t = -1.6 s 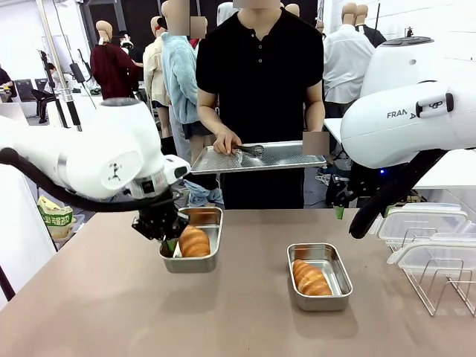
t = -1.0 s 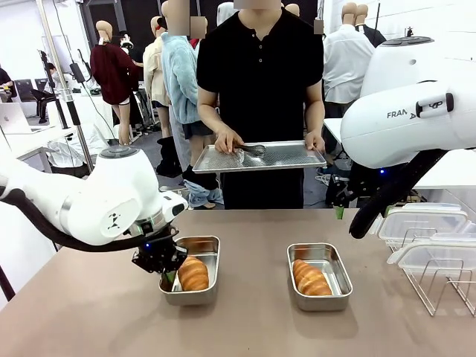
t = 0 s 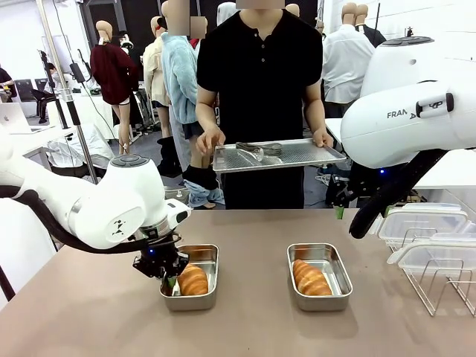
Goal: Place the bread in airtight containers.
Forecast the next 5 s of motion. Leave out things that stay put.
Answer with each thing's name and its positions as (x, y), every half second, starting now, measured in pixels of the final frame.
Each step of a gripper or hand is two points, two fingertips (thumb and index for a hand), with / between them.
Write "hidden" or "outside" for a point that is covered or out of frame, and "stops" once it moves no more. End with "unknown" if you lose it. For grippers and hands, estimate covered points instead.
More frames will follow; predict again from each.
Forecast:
flat metal tray: (275, 155) (279, 152) (283, 150) (283, 149) (289, 147) (314, 143) hidden hidden hidden hidden hidden
metal tongs: (258, 150) (263, 148) (268, 145) (269, 145) (274, 143) (304, 137) hidden hidden hidden hidden hidden
hand on the left: (222, 143)/(210, 151) (224, 144)/(216, 151) (226, 145)/(221, 152) (225, 145)/(222, 152) (231, 144)/(228, 152) (273, 144)/(274, 152) outside outside outside (334, 163)/(331, 169) (247, 192)/(244, 198)
hand on the right: (319, 145)/(328, 150) (322, 143)/(331, 147) (326, 141)/(335, 145) (326, 141)/(335, 144) (330, 139)/(338, 142) (338, 126)/(346, 132) outside outside outside outside (316, 188)/(322, 193)
robot's left gripper: (172, 285)/(168, 285) (181, 279)/(161, 281) (187, 274)/(152, 276) (185, 272)/(151, 275) (186, 273)/(151, 276) (186, 273)/(151, 276) (186, 268)/(152, 271) (188, 235)/(153, 237) (179, 211)/(145, 212) stops

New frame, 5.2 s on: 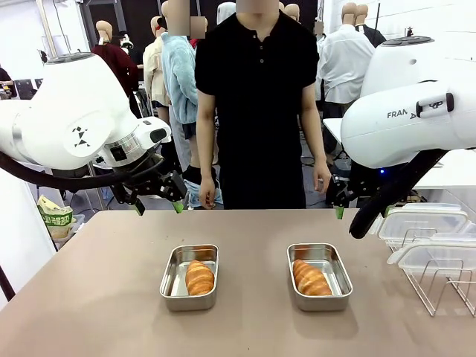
hand on the left: (213, 203)/(210, 209) (210, 205)/(206, 212) (217, 205)/(213, 213) (226, 207)/(221, 213) (216, 206)/(212, 213) (217, 206)/(212, 213) (218, 206)/(214, 213) stops
hand on the right: (316, 188)/(322, 193) (310, 191)/(316, 196) (315, 200)/(321, 205) (317, 203)/(323, 209) (309, 205)/(314, 210) (309, 205)/(314, 210) (309, 205)/(315, 210) stops
robot's right gripper: (382, 216)/(340, 217) (382, 216)/(340, 217) (387, 215)/(346, 220) (427, 214)/(414, 237) (460, 203)/(469, 232) (456, 209)/(464, 234) (453, 204)/(465, 231) (451, 214)/outside (442, 215)/(467, 245) (445, 227)/(470, 257) (443, 236)/(466, 265)

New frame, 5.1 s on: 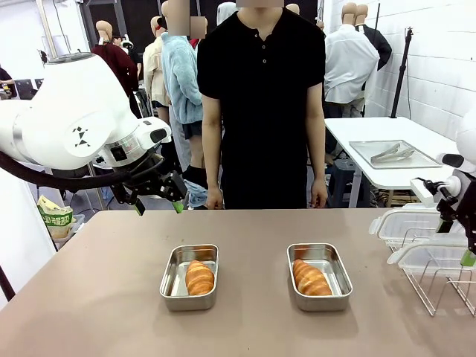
clear plastic lid: (445, 256) (445, 256) (445, 256) (442, 257) (441, 257) (441, 253) (452, 240) (447, 203) (408, 156) (346, 121) (327, 110)
robot's right gripper: (443, 237)/(466, 266) (441, 241)/(464, 270) (441, 248)/(454, 266) (443, 255)/(446, 258) (443, 254)/(444, 257) (443, 253)/(445, 256) (456, 236)/(458, 238) (471, 205)/(474, 208) (416, 134)/(418, 136) (351, 116)/(353, 118) (331, 105)/(333, 108)

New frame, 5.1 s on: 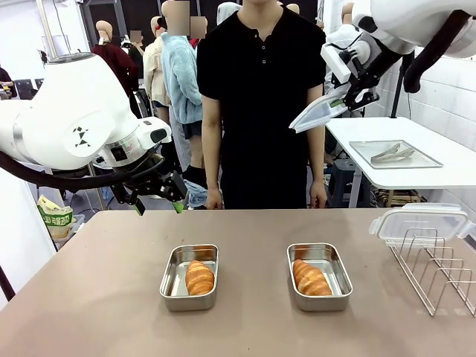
hand on the left: (221, 206)/(216, 213) (221, 206)/(216, 213) (226, 205)/(220, 212) (239, 171)/(239, 181) (258, 149)/(263, 158) (280, 133)/(289, 142) (294, 124)/(305, 132) (294, 124)/(306, 132) (294, 124)/(305, 132) (291, 127)/(303, 134) (286, 129)/(298, 136)
hand on the right: (312, 205)/(318, 210) (312, 205)/(318, 210) (321, 205)/(327, 208) (354, 148)/(361, 154) (361, 122)/(363, 129) (350, 117)/(343, 124) (343, 113)/(332, 121) (343, 113)/(332, 120) (343, 113)/(332, 120) (341, 114)/(329, 122) (336, 115)/(324, 123)
robot's right gripper: (330, 105)/(332, 108) (329, 108)/(331, 110) (329, 108)/(331, 110) (329, 108)/(331, 110) (329, 108)/(331, 110) (329, 108)/(331, 110) (329, 108)/(331, 110) (329, 108)/(331, 110) (329, 108)/(331, 110) (326, 109)/(329, 113) (321, 99)/(336, 119)

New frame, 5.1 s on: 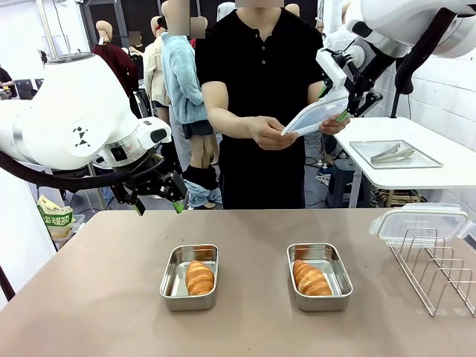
clear plastic lid: (316, 115) (315, 116) (315, 117) (315, 117) (314, 117) (313, 118) (303, 127) (303, 165) (313, 223) (321, 269) (321, 269)
hand on the left: (286, 129)/(297, 136) (285, 130)/(296, 137) (284, 131)/(295, 137) (284, 132)/(295, 138) (284, 132)/(295, 138) (282, 133)/(293, 139) (270, 142)/(279, 148) (272, 176)/(274, 185) (286, 225)/(278, 241) (297, 265)/(283, 286) (296, 267)/(289, 283)
hand on the right: (335, 115)/(323, 123) (335, 116)/(322, 124) (334, 116)/(321, 125) (334, 116)/(321, 125) (334, 116)/(320, 125) (333, 117)/(319, 126) (325, 122)/(307, 133) (325, 158)/(316, 169) (333, 214)/(342, 224) (339, 259)/(361, 268) (340, 261)/(353, 271)

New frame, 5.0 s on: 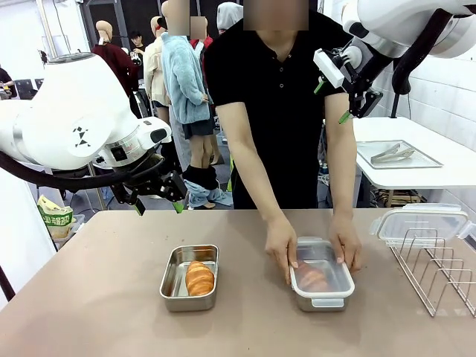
hand on the left: (296, 267)/(289, 283) (327, 283)/(329, 312) (329, 286)/(332, 307) (237, 202)/(235, 208) (202, 205)/(198, 210) (204, 206)/(200, 212) (207, 207)/(203, 213) (212, 206)/(207, 213) (216, 206)/(212, 213) stops
hand on the right: (340, 261)/(353, 271) (312, 235)/(318, 253) (311, 234)/(316, 251) (296, 193)/(300, 199) (300, 198)/(304, 203) (301, 201)/(305, 206) (302, 203)/(307, 208) (305, 204)/(309, 209) (307, 205)/(312, 210) stops
robot's right gripper: (318, 94)/(340, 121) (318, 94)/(340, 121) (318, 94)/(340, 121) (360, 107)/(386, 133) (401, 151)/(430, 177) (429, 177)/(460, 203) (437, 184)/(467, 211) (426, 186)/(455, 212) (420, 194)/(444, 218) (420, 196)/(438, 220) (414, 206)/(432, 230)

